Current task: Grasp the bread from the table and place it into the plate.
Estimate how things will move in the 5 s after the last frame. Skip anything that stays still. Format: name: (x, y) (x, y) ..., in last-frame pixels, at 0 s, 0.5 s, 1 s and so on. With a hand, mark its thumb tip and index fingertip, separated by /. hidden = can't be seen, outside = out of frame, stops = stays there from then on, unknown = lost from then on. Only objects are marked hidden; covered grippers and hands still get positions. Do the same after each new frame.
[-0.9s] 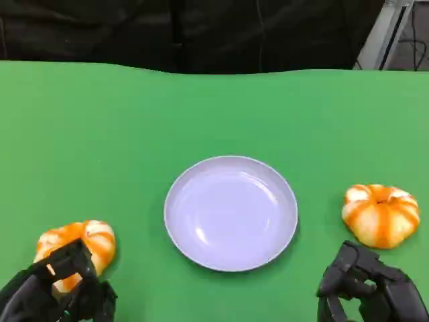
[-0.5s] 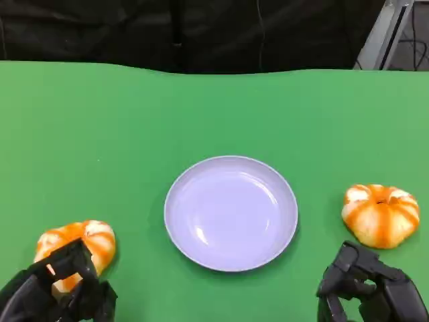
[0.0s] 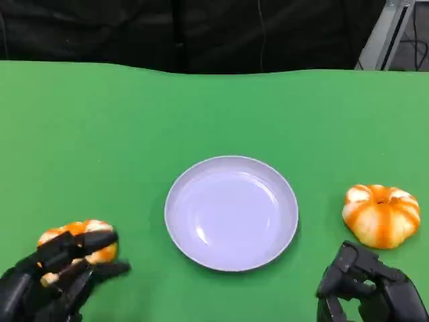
orange striped bread roll: (76, 256) (76, 256) (76, 256) (76, 256) (77, 254) (76, 248) (80, 237) (119, 193) (195, 178) (228, 190) (224, 215)
left black robot hand: (128, 267)/(116, 236) (99, 304)/(93, 213) (89, 302)/(90, 217) (80, 296)/(88, 219) (82, 288)/(90, 219) (87, 274)/(89, 225) (95, 257)/(87, 216) (133, 213)/(126, 170) (204, 200)/(203, 156) (230, 212)/(238, 166) (209, 237)/(237, 172)

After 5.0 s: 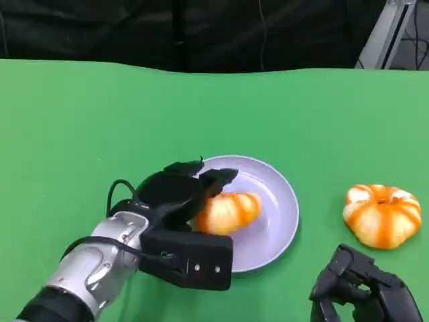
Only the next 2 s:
orange striped bread roll: (224, 215) (227, 225) (229, 229) stops
left black robot hand: (209, 237)/(237, 172) (216, 199)/(234, 155) (165, 211)/(182, 199) (109, 256)/(126, 258) (87, 283)/(105, 283)
right black robot hand: (322, 301)/(313, 297) (322, 300)/(314, 296) (323, 297)/(315, 292) (328, 295)/(319, 291) (332, 296)/(324, 291)

